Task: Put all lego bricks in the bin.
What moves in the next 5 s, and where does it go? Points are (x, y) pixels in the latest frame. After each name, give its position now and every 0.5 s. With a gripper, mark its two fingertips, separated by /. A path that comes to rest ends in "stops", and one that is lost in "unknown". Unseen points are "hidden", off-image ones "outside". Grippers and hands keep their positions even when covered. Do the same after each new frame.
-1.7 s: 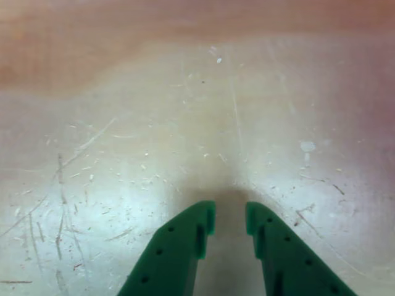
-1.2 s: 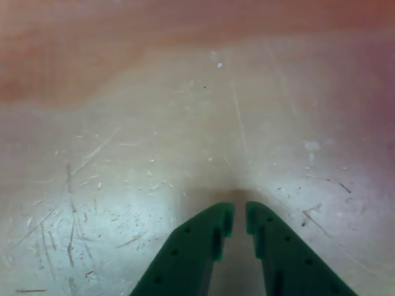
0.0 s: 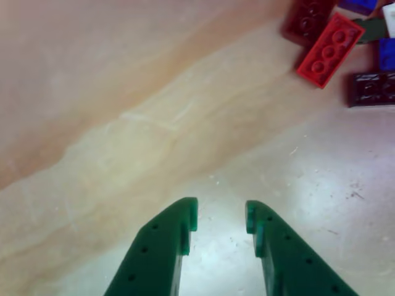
red 2x4 brick: (330, 51) (286, 111) (243, 170) (226, 196) (219, 190) (273, 191) hidden hidden hidden hidden hidden
brown 2x6 brick: (315, 3) (246, 36) (177, 69) (99, 33) hidden hidden (108, 55) (194, 136) (219, 170) (225, 180) (214, 166)
black 2x4 brick: (384, 89) (358, 115) (332, 141) (234, 61) hidden hidden (217, 123) (343, 244) (364, 226) (357, 165) (159, 181)
blue 2x2 brick: hidden hidden (390, 113) hidden hidden hidden (267, 107) hidden hidden hidden hidden
green 1x3 brick: (367, 30) (303, 62) (239, 94) hidden hidden hidden (151, 79) (240, 176) (290, 178) (330, 147) hidden
blue 2x4 brick: (394, 53) (365, 74) (335, 95) hidden hidden hidden (223, 92) (366, 196) (386, 185) (375, 138) hidden
light grey 2x4 brick: hidden hidden (389, 18) hidden hidden hidden (274, 42) hidden hidden hidden hidden
white 2x6 plate: (394, 12) (355, 27) (314, 41) hidden hidden hidden (212, 50) (351, 140) (383, 133) (390, 94) hidden
blue 2x2 brick: (360, 0) (292, 25) (224, 49) hidden hidden hidden (144, 43) (258, 132) (310, 137) (346, 110) hidden
red 2x2 brick: hidden hidden (235, 0) hidden hidden hidden hidden (351, 72) (370, 47) (394, 17) hidden
grey 2x4 brick: hidden hidden (264, 16) hidden hidden hidden (193, 25) (336, 102) (375, 96) (388, 60) hidden
blue 2x2 brick: hidden hidden (193, 4) hidden hidden hidden (142, 15) (267, 68) (322, 68) (357, 47) hidden
dark grey 2x6 brick: hidden hidden hidden hidden hidden hidden hidden (321, 25) (310, 32) (296, 40) hidden
green gripper: (194, 199)/(249, 202) (195, 199)/(251, 202) (195, 199)/(252, 202) (196, 201)/(252, 204) (186, 201)/(251, 204) (140, 204)/(249, 205) (73, 210)/(249, 207) (84, 203)/(249, 202) (135, 202)/(250, 202) (196, 201)/(251, 203) (164, 200)/(250, 202)

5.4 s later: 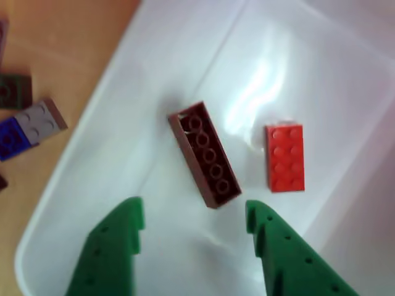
brown 2x6 brick: (204, 155) hidden (381, 295) hidden hidden hidden hidden hidden hidden hidden hidden
black 2x4 brick: (0, 194) (245, 100) (136, 208) (164, 167) (150, 161) (183, 163) (230, 165) (251, 171) (187, 200) (200, 231) (200, 232)
grey 2x2 brick: (41, 121) (343, 58) (250, 173) (291, 144) (285, 141) hidden hidden hidden (346, 201) (347, 186) (241, 100)
blue 2x2 brick: (11, 138) (310, 64) (214, 176) (252, 142) (245, 138) (281, 143) (332, 149) (357, 159) (302, 185) (320, 158) (214, 88)
green 1x3 brick: hidden (210, 82) (95, 183) (124, 134) (108, 125) (141, 124) (188, 123) (206, 127) (138, 149) (192, 137) (239, 100)
blue 2x4 brick: hidden (262, 61) (158, 165) (195, 124) (184, 117) (221, 119) (272, 121) (296, 125) (229, 147) (251, 145) (167, 96)
light grey 2x4 brick: (0, 46) (324, 0) (238, 80) (296, 39) (294, 29) hidden hidden hidden (370, 79) (355, 91) (219, 34)
green 2x2 brick: (11, 92) (331, 21) (237, 132) (284, 97) (279, 91) (313, 93) (358, 96) (386, 105) (351, 142) (354, 134) (229, 63)
white 2x6 plate: hidden (270, 0) (176, 93) (227, 48) (221, 36) (264, 36) (322, 37) (354, 40) (291, 61) (292, 81) (177, 42)
blue 2x2 brick: hidden (218, 28) (108, 125) (148, 71) (136, 58) (175, 56) (229, 54) (253, 55) (177, 77) (208, 85) (243, 65)
grey 2x4 brick: hidden hidden (162, 37) (216, 6) (212, 0) hidden hidden hidden (299, 10) (299, 31) (290, 17)
blue 2x2 brick: hidden hidden (107, 18) hidden hidden hidden hidden hidden hidden (247, 2) (254, 6)
dark grey 2x6 brick: hidden hidden (15, 3) hidden hidden hidden hidden hidden hidden hidden (191, 0)
green gripper: (139, 199)/(249, 202) (103, 202)/(249, 203) (230, 203)/(250, 202) (230, 203)/(249, 202) (230, 203)/(249, 202) (176, 205)/(249, 202) (110, 207)/(249, 202) (51, 211)/(249, 202) (56, 212)/(250, 202) (145, 198)/(251, 203) (147, 199)/(251, 204)

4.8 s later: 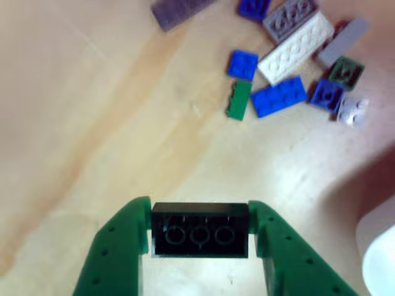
red 2x4 brick: hidden (267, 156) hidden hidden hidden hidden (394, 221) hidden hidden hidden hidden
brown 2x6 brick: hidden (199, 157) hidden hidden hidden hidden (341, 212) hidden hidden hidden hidden
black 2x4 brick: (200, 231) (200, 234) hidden hidden hidden hidden (376, 171) hidden hidden hidden hidden
grey 2x2 brick: (352, 111) (74, 84) (130, 112) (186, 140) (220, 167) (222, 192) (223, 218) hidden hidden hidden hidden
blue 2x2 brick: (328, 96) (43, 76) (91, 98) (140, 119) (178, 126) (200, 113) (223, 101) (211, 118) (191, 143) (171, 168) (182, 180)
green 1x3 brick: (239, 100) hidden hidden hidden (22, 128) (77, 124) (132, 120) hidden hidden hidden (0, 271)
blue 2x4 brick: (279, 97) (0, 94) (27, 106) (55, 118) (87, 123) (127, 119) (167, 114) (141, 132) (99, 156) (58, 179) (40, 266)
light grey 2x4 brick: (341, 43) (36, 22) (94, 24) (153, 25) (193, 30) (206, 41) (219, 52) (208, 59) (191, 67) (174, 74) (190, 100)
green 2x2 brick: (346, 72) (52, 50) (112, 64) (172, 78) (212, 85) (223, 79) (234, 73) (226, 86) (213, 103) (201, 121) (230, 145)
white 2x6 plate: (296, 48) (0, 34) (35, 30) (70, 27) (105, 32) (140, 49) (175, 67) (153, 76) (117, 84) (81, 91) (82, 174)
blue 2x2 brick: (243, 65) hidden hidden hidden (22, 66) (76, 77) (130, 87) (104, 99) (57, 112) (9, 124) (0, 200)
red 2x2 brick: hidden hidden hidden hidden hidden hidden (186, 6) hidden hidden hidden (121, 50)
grey 2x4 brick: (290, 17) hidden hidden hidden hidden hidden (175, 44) (143, 40) (103, 35) (63, 30) (70, 115)
blue 2x2 brick: (254, 6) hidden hidden hidden hidden hidden (144, 37) (106, 27) (58, 15) (10, 2) (11, 88)
dark grey 2x6 brick: (191, 0) hidden hidden hidden hidden hidden (90, 38) hidden hidden hidden hidden
green gripper: (147, 198)/(251, 202) (147, 202)/(251, 206) (125, 202)/(250, 204) (102, 203)/(250, 203) (105, 203)/(250, 202) (147, 203)/(250, 204) (189, 202)/(250, 205) (186, 201)/(250, 204) (172, 200)/(250, 203) (159, 199)/(249, 201) (142, 198)/(249, 201)

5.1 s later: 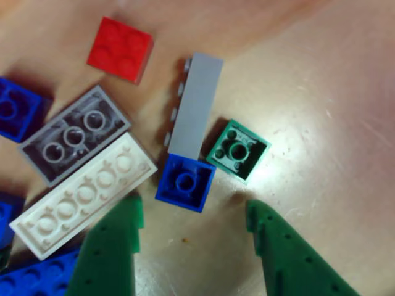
red 2x4 brick: hidden hidden (394, 212) (387, 218) (379, 224) hidden hidden hidden (280, 200) (273, 216) hidden
brown 2x6 brick: hidden hidden (338, 208) (321, 218) (304, 228) hidden hidden hidden (215, 215) (201, 240) hidden
black 2x4 brick: hidden hidden (370, 160) (357, 160) (344, 160) hidden hidden hidden (238, 151) (225, 165) hidden
grey 2x2 brick: hidden hidden (378, 190) (364, 199) (350, 208) hidden hidden hidden (254, 191) (243, 207) hidden
blue 2x2 brick: (186, 182) (221, 218) (223, 224) (259, 198) (295, 172) hidden hidden hidden (207, 160) (190, 178) hidden
green 1x3 brick: (0, 271) (9, 295) (127, 147) (88, 155) (50, 164) (106, 181) (210, 208) (231, 215) (231, 216) (207, 216) hidden
blue 2x4 brick: (37, 287) (93, 295) (157, 136) (121, 142) (86, 148) (171, 210) (278, 263) (295, 197) (68, 172) (41, 199) (127, 236)
light grey 2x4 brick: (194, 107) (222, 141) (189, 37) (153, 30) (117, 23) (333, 68) (388, 90) (315, 51) (39, 72) (0, 91) (127, 73)
green 2x2 brick: (238, 150) (265, 166) (213, 42) (180, 35) (147, 27) hidden hidden (349, 67) (64, 73) (27, 89) (160, 90)
white 2x6 plate: (84, 195) (80, 197) (141, 84) (101, 84) (61, 84) (214, 95) (260, 106) (230, 104) (0, 128) hidden hidden
blue 2x2 brick: (0, 219) (0, 244) (112, 118) (70, 123) (28, 128) (127, 126) (159, 131) (175, 143) hidden hidden hidden
red 2x2 brick: (121, 50) (149, 85) (152, 28) (111, 20) (69, 12) (288, 7) (348, 17) (260, 25) (1, 70) hidden hidden
grey 2x4 brick: (74, 136) (61, 138) (125, 60) (81, 58) (37, 55) (208, 37) (258, 44) (210, 68) hidden hidden hidden
blue 2x2 brick: (14, 110) (9, 120) (101, 62) (55, 61) (9, 60) (165, 13) (212, 14) (176, 62) hidden hidden hidden
dark grey 2x6 brick: hidden hidden (62, 76) hidden hidden (96, 0) (106, 0) (115, 71) hidden hidden hidden
green gripper: (138, 197)/(249, 201) (191, 198)/(249, 201) (196, 202)/(251, 205) (135, 204)/(250, 203) (75, 207)/(249, 202) (63, 208)/(250, 201) (180, 201)/(250, 201) (209, 200)/(250, 202) (209, 202)/(250, 204) (2, 224)/(249, 202) (92, 209)/(250, 202)

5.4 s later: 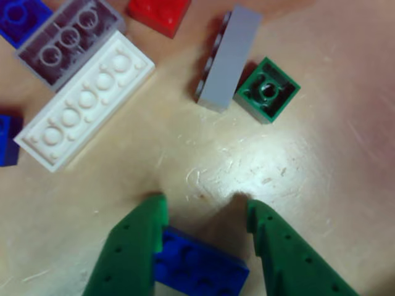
blue 2x4 brick: (196, 266) (207, 244) (224, 194) (229, 201) (254, 227) hidden hidden hidden hidden hidden hidden
light grey 2x4 brick: (228, 59) (223, 26) (231, 9) (189, 47) (59, 51) (7, 66) (25, 97) (73, 140) (115, 197) (179, 230) (181, 230)
green 2x2 brick: (267, 91) (265, 54) (272, 24) (221, 57) (88, 55) (45, 72) (74, 108) (122, 154) (163, 213) (220, 247) (222, 244)
white 2x6 plate: (85, 101) (75, 61) (98, 28) (142, 103) hidden hidden hidden hidden (9, 284) (48, 295) (50, 221)
blue 2x2 brick: (0, 140) (0, 101) (19, 59) (95, 143) hidden hidden hidden hidden hidden hidden hidden
red 2x2 brick: (160, 6) (156, 0) hidden (164, 25) hidden hidden hidden hidden (33, 170) (70, 194) (58, 141)
grey 2x4 brick: (70, 39) (53, 9) hidden (120, 68) hidden hidden hidden hidden (0, 240) (12, 264) (21, 194)
blue 2x2 brick: (17, 15) (0, 0) hidden (85, 65) hidden hidden hidden hidden hidden hidden hidden
green gripper: (163, 196)/(250, 201) (57, 214)/(250, 201) (196, 199)/(251, 201) (172, 203)/(250, 202) (49, 220)/(250, 204) (42, 215)/(250, 203) (85, 203)/(250, 201) (87, 202)/(250, 201) (92, 202)/(249, 202) (158, 198)/(250, 201) (161, 198)/(250, 202)

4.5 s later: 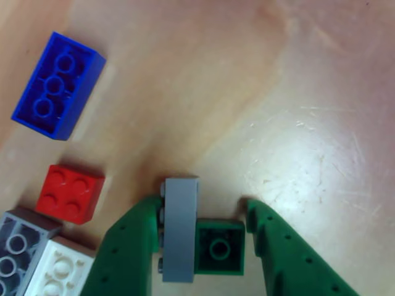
red 2x4 brick: hidden hidden (335, 259) (229, 248) hidden hidden hidden hidden hidden hidden (334, 240)
brown 2x6 brick: hidden hidden (258, 271) (150, 273) hidden hidden hidden hidden hidden hidden (267, 256)
black 2x4 brick: hidden hidden (293, 199) (173, 184) hidden hidden hidden hidden hidden hidden (291, 185)
grey 2x2 brick: hidden hidden (302, 247) (196, 237) hidden hidden hidden hidden hidden hidden (306, 238)
blue 2x2 brick: hidden hidden (261, 210) (140, 202) hidden hidden hidden hidden hidden hidden (264, 197)
blue 2x4 brick: hidden hidden hidden (209, 286) hidden hidden hidden hidden hidden hidden (320, 274)
light grey 2x4 brick: (179, 230) (181, 230) (183, 230) (186, 218) hidden hidden hidden hidden hidden hidden (305, 142)
green 2x2 brick: (220, 247) (222, 244) (224, 240) (231, 224) hidden hidden hidden hidden hidden hidden (347, 150)
white 2x6 plate: (48, 295) (50, 221) (51, 161) hidden (79, 169) (152, 145) (188, 145) (218, 125) (230, 134) (227, 170) (224, 198)
blue 2x2 brick: hidden hidden (20, 202) hidden (46, 220) (118, 222) (189, 277) (186, 294) (147, 283) (98, 265) (59, 251)
red 2x2 brick: (70, 194) (58, 141) (49, 99) hidden (68, 83) (123, 26) (147, 18) (163, 14) (135, 33) (76, 73) (30, 105)
grey 2x4 brick: (12, 264) (21, 194) (28, 139) hidden (44, 141) (93, 111) (113, 114) (120, 116) (97, 123) (52, 136) (16, 147)
blue 2x2 brick: hidden hidden (2, 144) hidden (8, 147) (42, 123) (58, 125) (65, 121) (51, 126) (23, 142) (0, 154)
dark grey 2x6 brick: hidden hidden hidden hidden hidden (0, 163) (0, 175) (0, 154) hidden hidden hidden
green gripper: (158, 198)/(250, 201) (161, 198)/(250, 202) (164, 199)/(251, 203) (98, 203)/(249, 202) (35, 215)/(249, 202) (92, 204)/(249, 201) (165, 199)/(249, 201) (128, 201)/(249, 202) (126, 202)/(250, 203) (165, 201)/(250, 203) (197, 201)/(251, 203)

